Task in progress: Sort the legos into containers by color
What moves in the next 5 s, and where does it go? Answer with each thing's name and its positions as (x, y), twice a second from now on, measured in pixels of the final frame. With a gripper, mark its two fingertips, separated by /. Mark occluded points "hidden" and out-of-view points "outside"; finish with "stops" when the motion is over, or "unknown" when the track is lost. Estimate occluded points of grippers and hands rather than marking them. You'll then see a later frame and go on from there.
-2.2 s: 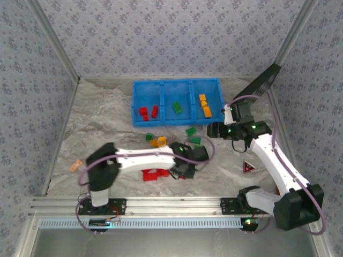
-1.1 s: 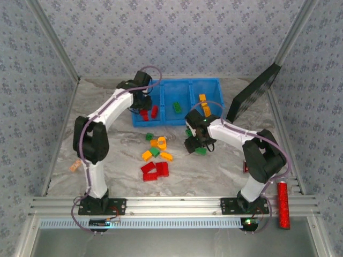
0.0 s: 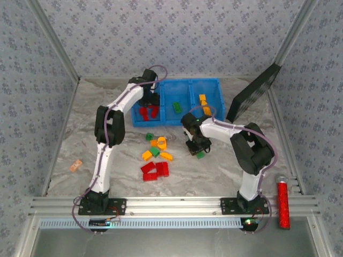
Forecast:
long green lego brick: (199, 153) hidden (181, 107) (181, 104) hidden (173, 103) hidden hidden hidden hidden hidden
robot's left gripper: (148, 105)/(156, 104) (145, 99)/(155, 99) (126, 92)/(140, 93) (119, 141)/(133, 142) (132, 159)/(147, 161) (140, 176)/(156, 177) (142, 180)/(159, 181) (139, 174)/(155, 174) (143, 172)/(157, 172) (143, 173)/(156, 173) (145, 175)/(157, 177)
robot's right gripper: (195, 153)/(200, 151) (189, 135)/(194, 133) (177, 103)/(181, 101) (178, 101)/(183, 100) (174, 103)/(181, 102) (170, 100)/(181, 97) (170, 100)/(183, 96) (170, 105)/(182, 101) (169, 106)/(181, 102) (168, 106)/(180, 102) (166, 105)/(178, 100)

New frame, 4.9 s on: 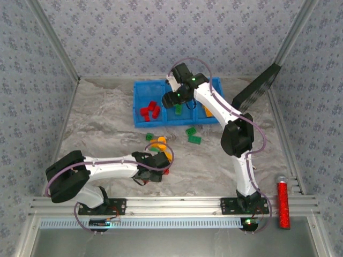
red lego brick: (148, 178) (147, 169) (145, 160) (145, 133) (149, 109) (153, 109) (155, 112) stops
long green lego brick: (195, 140) (195, 140) (195, 140) hidden hidden (195, 140) (195, 140) hidden hidden (181, 111) (181, 112)
robot's left gripper: (144, 175)/(157, 177) (149, 178)/(156, 179) (146, 174)/(152, 175) (140, 123)/(146, 123) (151, 102)/(156, 102) (151, 102)/(158, 102) (150, 102)/(159, 102) (147, 92)/(158, 92) (135, 121)/(147, 123) (136, 161)/(148, 165) (146, 167)/(158, 171)
robot's right gripper: (166, 105)/(178, 100) (168, 107)/(180, 102) (178, 115)/(191, 111) (177, 144)/(191, 140) (189, 144)/(203, 139) (188, 142)/(200, 134) (190, 146)/(201, 138) (191, 145)/(195, 141) (187, 148)/(191, 145) (180, 108)/(185, 106) (177, 110)/(182, 108)

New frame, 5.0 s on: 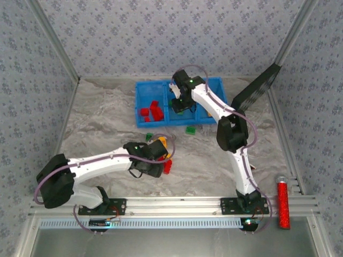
red lego brick: hidden hidden (152, 169) (152, 170) hidden (147, 112) (149, 111) (150, 111) (150, 113) (149, 116) (148, 118)
small green lego brick: (190, 130) (190, 130) (190, 130) (190, 130) (190, 130) (190, 130) hidden hidden hidden hidden (181, 109)
robot's left gripper: (146, 167)/(158, 171) (146, 167)/(158, 171) (147, 166)/(157, 170) (151, 169)/(156, 170) (148, 127)/(153, 128) (147, 110)/(152, 111) (151, 106)/(156, 107) (150, 107)/(156, 108) (148, 107)/(158, 108) (143, 94)/(155, 96) (140, 127)/(153, 131)
robot's right gripper: (177, 110)/(182, 108) (177, 112)/(183, 109) (176, 113)/(186, 109) (182, 112)/(194, 108) (186, 125)/(200, 120) (184, 134)/(196, 127) (186, 138)/(198, 130) (186, 136)/(194, 130) (188, 134)/(191, 131) (188, 132)/(193, 129) (180, 103)/(184, 101)

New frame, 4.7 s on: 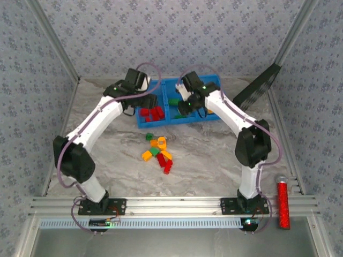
red lego brick: (168, 167) (168, 167) (168, 167) hidden hidden hidden hidden hidden (154, 106) (156, 107) (158, 108)
robot's left gripper: (139, 99)/(152, 102) (143, 146)/(156, 150) (157, 164)/(170, 168) (163, 169)/(176, 172) (165, 170)/(174, 173) (166, 170)/(169, 171) (158, 128)/(162, 129) (148, 99)/(152, 100) (150, 104)/(153, 105) (151, 104)/(154, 105) (152, 105)/(159, 106)
robot's right gripper: (183, 111)/(187, 109) (180, 105)/(185, 103) (178, 109)/(183, 107) (176, 111)/(184, 108) (175, 105)/(184, 101) (178, 107)/(187, 103) (181, 116)/(191, 113) (161, 148)/(170, 140) (164, 159)/(172, 149) (168, 160)/(173, 153) (170, 158)/(172, 155)

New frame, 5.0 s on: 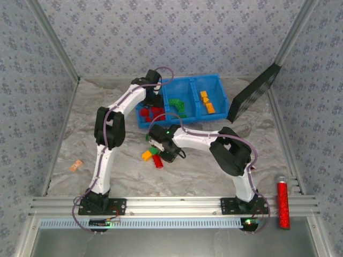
blue three-compartment bin: (181, 101) (181, 101) (181, 101) (181, 101) (180, 101) (171, 102) stops
red lego brick: hidden (153, 103) (153, 103) (153, 103) (152, 103) (146, 102) (146, 102) (146, 102) hidden hidden hidden
red lego brick: (154, 114) (154, 114) (154, 114) (154, 114) (153, 113) (146, 112) stops
red lego brick: (148, 118) (148, 118) (148, 118) hidden (148, 118) (138, 117) stops
red lego brick: (158, 108) (159, 103) (159, 102) (159, 102) (158, 101) (152, 100) stops
red lego brick: (158, 161) (158, 161) (158, 161) (158, 161) (158, 161) (158, 161) (157, 162) hidden hidden hidden (139, 111)
long green lego brick: (174, 102) (174, 102) (174, 102) (174, 102) (173, 102) (166, 102) stops
long green lego brick: (180, 116) (180, 116) (180, 116) (180, 116) (180, 116) (170, 118) (170, 118) (170, 118) hidden hidden hidden
small green lego brick: (181, 108) (181, 108) (181, 108) (181, 108) (180, 108) (172, 109) stops
robot's left gripper: (152, 105)/(159, 106) (150, 95)/(160, 97) (140, 112)/(152, 113) (141, 148)/(153, 148) (146, 158)/(159, 156) (152, 164)/(165, 162) (154, 166)/(163, 165) (160, 163)/(164, 163) (145, 125)/(149, 124) (131, 105)/(135, 105) (142, 107)/(145, 106)
robot's right gripper: (170, 158)/(172, 155) (177, 155)/(180, 152) (206, 112)/(210, 111) (208, 106)/(212, 106) (202, 109)/(212, 108) (195, 116)/(205, 114) (196, 102)/(207, 100) (195, 108)/(207, 104) (179, 117)/(189, 112) (163, 138)/(174, 133) (162, 142)/(175, 138)

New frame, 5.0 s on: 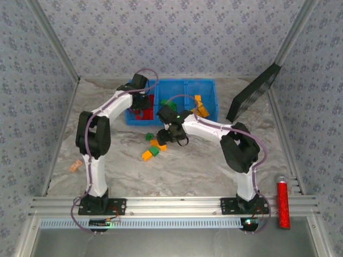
rounded yellow printed lego: (162, 142) (162, 142) (162, 142) hidden hidden hidden hidden (198, 111) (197, 112) stops
robot's left gripper: (142, 107)/(146, 107) (143, 108)/(147, 108) (143, 108)/(149, 107) (142, 109)/(149, 108) (137, 110)/(145, 109) (132, 124)/(141, 124) (132, 148)/(142, 151) (140, 149)/(151, 152) (146, 147)/(156, 151) (151, 146)/(160, 150) (153, 150)/(162, 154)
robot's right gripper: (162, 142)/(175, 138) (159, 146)/(171, 142) (159, 145)/(171, 141) (164, 143)/(170, 141) (170, 141)/(176, 139) (199, 119)/(206, 118) (203, 112)/(209, 111) (197, 107)/(203, 107) (195, 109)/(203, 108) (195, 106)/(205, 105) (196, 105)/(206, 103)

